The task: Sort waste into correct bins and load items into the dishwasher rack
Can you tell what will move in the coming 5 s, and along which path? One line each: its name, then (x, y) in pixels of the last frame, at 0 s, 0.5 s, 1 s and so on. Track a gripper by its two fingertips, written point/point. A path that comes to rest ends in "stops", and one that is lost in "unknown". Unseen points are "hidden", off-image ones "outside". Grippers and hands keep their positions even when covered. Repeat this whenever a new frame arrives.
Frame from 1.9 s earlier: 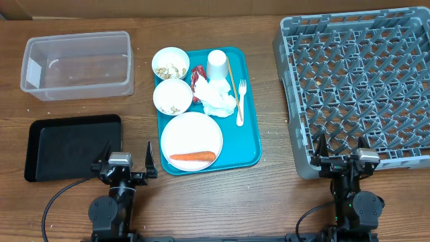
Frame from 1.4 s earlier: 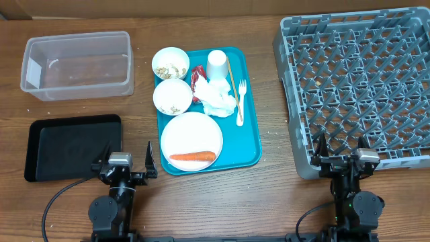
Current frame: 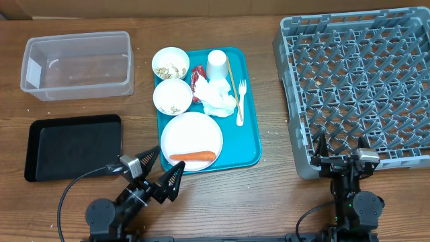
orange carrot: (193, 157) (193, 157) (193, 157) (193, 157) (193, 157) (193, 157) (195, 150) (196, 148) (195, 150) (178, 134) (122, 151)
robot's left gripper: (159, 147)/(182, 160) (152, 137)/(179, 141) (163, 164)/(179, 137) (174, 164)/(182, 130) (188, 164)/(199, 134) (189, 165)/(199, 135) (192, 159)/(199, 138) (191, 153)/(194, 144) (190, 150)/(191, 147) (168, 134)/(170, 130) (88, 151)/(88, 146)

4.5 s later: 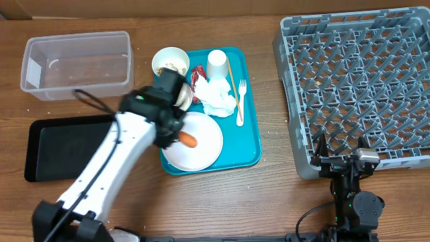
orange carrot: (178, 134) (122, 151) (77, 166) (73, 173) stops
robot's left gripper: (168, 134)/(170, 130) (88, 151)/(88, 146) (63, 171)/(60, 140) (78, 139)/(95, 107) (149, 95)/(184, 90) (167, 97)/(196, 100) (176, 102)/(201, 109) (178, 103)/(196, 109) (181, 104)/(192, 108) (180, 104)/(191, 107) (185, 105)/(189, 107)

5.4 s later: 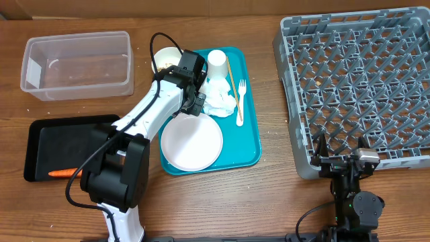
pale pink bowl: hidden (173, 86) (130, 94) (96, 112) (88, 121) (82, 119) (76, 117) (103, 106) (156, 95) (181, 92) (185, 94)
white rice: hidden (173, 95) (130, 103) (93, 124) (87, 138) (88, 142) (88, 147) stops
robot's left gripper: (187, 105)/(188, 105) (190, 87)/(190, 87) (142, 83)/(143, 83) (102, 95)/(102, 95) (87, 118)/(87, 118) (72, 123)/(71, 122) (65, 117)/(65, 117) (81, 110)/(81, 110) (170, 97)/(170, 97) (186, 88)/(187, 88) (173, 80)/(181, 80)

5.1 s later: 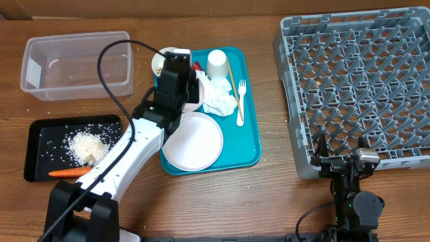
pale pink bowl: (185, 94) (183, 93) (182, 92) (177, 95) stops
white bowl: (171, 65) (171, 65) (171, 65) (171, 65) hidden (171, 65) (171, 65) hidden hidden hidden (165, 54)
robot's left gripper: (181, 76)/(188, 76) (198, 95)/(212, 97) (192, 104)/(199, 105) (182, 95)/(195, 98) (163, 62)/(183, 65) (172, 49)/(193, 53) (179, 63)/(196, 66) (178, 63)/(193, 66) (177, 70)/(193, 73) (185, 70)/(186, 70) (182, 56)/(182, 56)

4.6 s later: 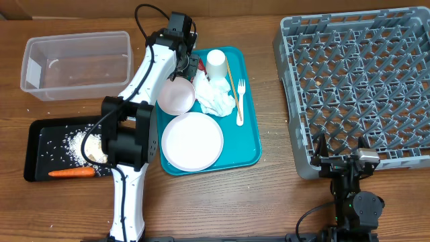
white bowl: hidden (165, 54) (142, 69) (81, 106) (90, 128) (87, 132) (83, 133) (79, 134) (79, 128) (93, 101) (129, 55)
peanut food scraps: hidden hidden (141, 77) (79, 116) (83, 138) (84, 146) (85, 152) stops
robot's left gripper: (185, 69)/(185, 69) (181, 52)/(181, 52) (158, 63)/(158, 63) (99, 91)/(99, 91) (94, 116)/(94, 116) (97, 126)/(97, 126) (83, 121)/(83, 121) (67, 132)/(67, 132) (75, 123)/(75, 123) (86, 104)/(86, 104) (152, 50)/(153, 50)

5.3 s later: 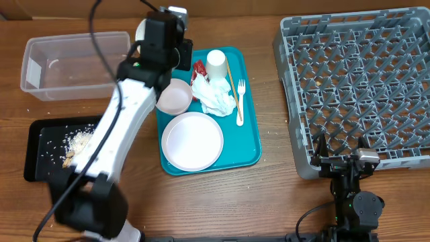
white bowl: (156, 36) (171, 63) stops
robot's left gripper: (177, 43)/(177, 43) (179, 55)/(182, 56) (173, 56)/(184, 57) (164, 71)/(199, 74) (209, 99)/(240, 103) (209, 105)/(239, 102) (209, 109)/(238, 101) (211, 106)/(228, 100) (210, 107)/(226, 102) (213, 106)/(221, 104) (215, 105)/(216, 105)

